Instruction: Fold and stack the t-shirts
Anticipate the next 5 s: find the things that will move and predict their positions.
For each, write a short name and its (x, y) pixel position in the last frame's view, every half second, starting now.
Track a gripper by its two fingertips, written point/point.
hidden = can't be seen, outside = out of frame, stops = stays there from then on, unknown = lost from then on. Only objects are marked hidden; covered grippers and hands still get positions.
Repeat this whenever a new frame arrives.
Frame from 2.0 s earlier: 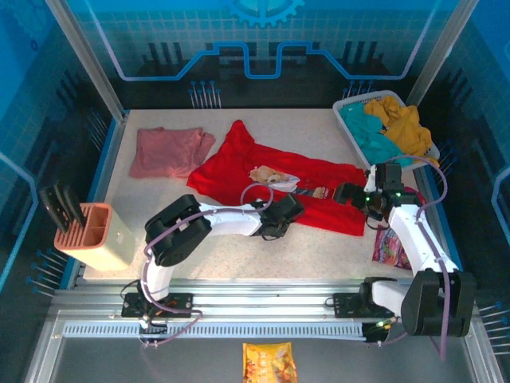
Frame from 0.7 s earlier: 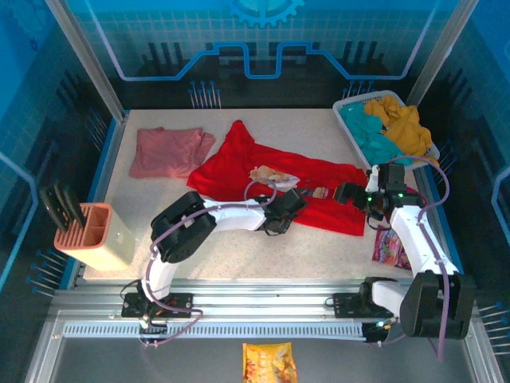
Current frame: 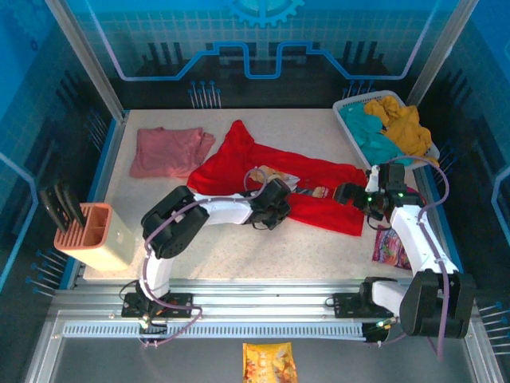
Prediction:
red t-shirt with bear print: (274, 184) (273, 201) (272, 206) (271, 208) (270, 210) (270, 209) (281, 196) (292, 192) stops
robot's left gripper: (285, 215)/(285, 215) (260, 235)/(260, 235) (235, 245)/(252, 239) (217, 216)/(238, 205) (199, 210)/(217, 197) (199, 213)/(216, 200) (204, 211)/(219, 198) (230, 220)/(243, 212) (246, 248)/(259, 241) (258, 253)/(269, 248) (267, 255)/(275, 251)
robot's right gripper: (338, 196)/(362, 207) (335, 199)/(359, 209) (299, 173)/(320, 177) (266, 152)/(282, 153) (253, 155)/(266, 154) (253, 156)/(254, 156) (285, 139)/(285, 139) (293, 133)/(309, 141) (291, 120)/(315, 126) (308, 164)/(335, 168) (319, 178)/(347, 184)

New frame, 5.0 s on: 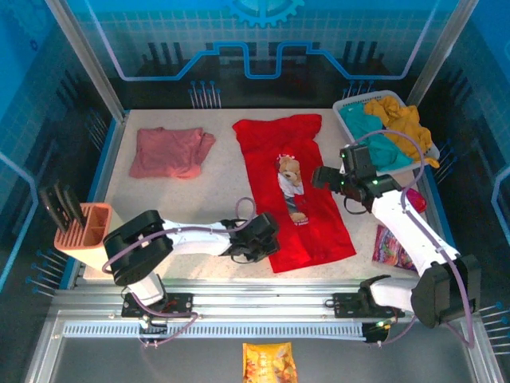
red t-shirt with bear print: (292, 192) (288, 194) (283, 195) stops
robot's left gripper: (268, 255)/(276, 251) (283, 261)/(283, 261) (252, 246)/(252, 246) (237, 262)/(244, 259) (235, 267)/(246, 262) (235, 267)/(244, 263) (238, 265)/(241, 264) stops
robot's right gripper: (319, 178)/(347, 184) (322, 184)/(349, 191) (316, 212)/(341, 217) (313, 237)/(335, 243) (314, 261)/(329, 265) (314, 267)/(325, 270) (315, 268)/(325, 270) (316, 269)/(324, 270) (314, 268)/(323, 270) (304, 268)/(311, 269) (311, 268)/(319, 269)

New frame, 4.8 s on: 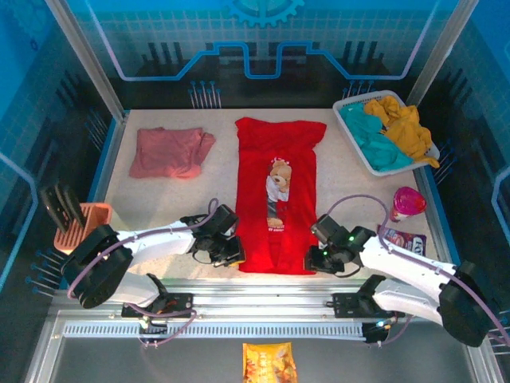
red t-shirt with bear print: (279, 196) (279, 196) (279, 195) (279, 193) (279, 180) (279, 170) (279, 166) stops
robot's left gripper: (240, 263)/(243, 262) (241, 263)/(243, 262) (242, 263)/(242, 262) (245, 254)/(246, 254) (248, 214)/(248, 214) (250, 178)/(250, 178) (246, 161)/(246, 161) (246, 162)/(246, 162) (239, 162)/(246, 157) (233, 154)/(245, 145) (252, 198)/(263, 189)
robot's right gripper: (308, 267)/(317, 268) (309, 267)/(316, 268) (311, 267)/(312, 268) (313, 262)/(314, 262) (309, 226)/(310, 226) (305, 188)/(305, 188) (303, 169)/(304, 169) (307, 165)/(307, 165) (305, 161)/(308, 162) (295, 148)/(315, 154) (274, 193)/(293, 202)

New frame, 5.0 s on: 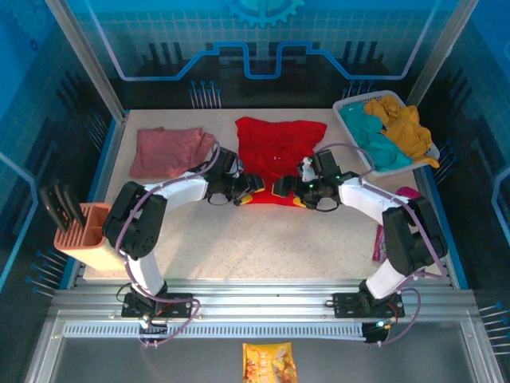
robot's left gripper: (252, 198)/(263, 189) (245, 197)/(254, 189) (229, 190)/(240, 183) (225, 200)/(235, 195) (230, 204)/(237, 199) (234, 202)/(240, 198) (237, 202)/(243, 198) (236, 202)/(241, 199) (240, 200)/(241, 199) (240, 197)/(240, 197) (232, 219)/(232, 219)
robot's right gripper: (274, 193)/(293, 202) (287, 191)/(302, 202) (298, 186)/(315, 196) (310, 196)/(326, 204) (306, 205)/(320, 213) (305, 204)/(318, 211) (301, 200)/(314, 206) (302, 202)/(315, 208) (300, 201)/(305, 204) (304, 201)/(304, 201) (305, 225)/(305, 225)

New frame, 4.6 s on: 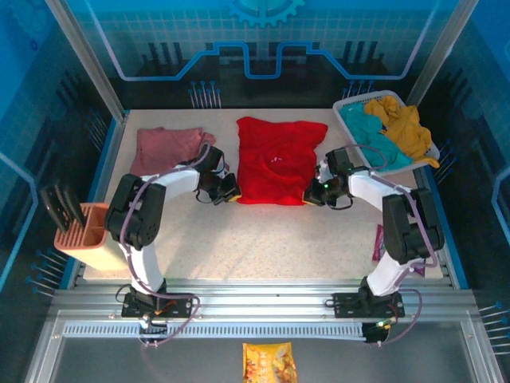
red t-shirt with bear print: (280, 161) (277, 175) (275, 188) (273, 191) (272, 188) (272, 182) (274, 173) stops
robot's left gripper: (240, 197)/(240, 197) (230, 227)/(231, 227) (226, 231)/(226, 231) (235, 191)/(235, 190) (237, 172)/(237, 172) (238, 162)/(238, 162) (242, 152)/(242, 152) (231, 148)/(247, 138) (221, 178)/(239, 170) (228, 187)/(239, 180) (236, 184)/(238, 182)
robot's right gripper: (304, 201)/(305, 201) (305, 233)/(305, 233) (308, 238)/(309, 238) (306, 199)/(306, 200) (301, 180)/(301, 180) (301, 170)/(302, 170) (299, 162)/(300, 163) (294, 148)/(314, 159) (300, 174)/(321, 183) (290, 190)/(309, 196) (296, 195)/(305, 199)

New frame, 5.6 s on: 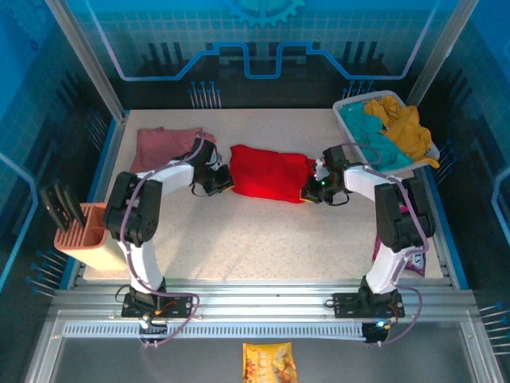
red t-shirt with bear print: (271, 175) (263, 208) stops
robot's left gripper: (232, 187)/(233, 187) (221, 229)/(225, 227) (215, 209)/(230, 202) (215, 209)/(228, 203) (214, 207)/(226, 201) (218, 202)/(230, 196) (207, 195)/(225, 188) (203, 208)/(222, 202) (215, 207)/(228, 201) (215, 208)/(227, 201) (222, 212)/(235, 205)
robot's right gripper: (302, 199)/(302, 199) (304, 228)/(309, 230) (298, 195)/(322, 199) (282, 198)/(304, 202) (287, 197)/(292, 199) (290, 196)/(290, 197) (286, 190)/(298, 196) (290, 188)/(310, 195) (290, 201)/(304, 205) (292, 205)/(298, 208) (292, 205)/(297, 207)

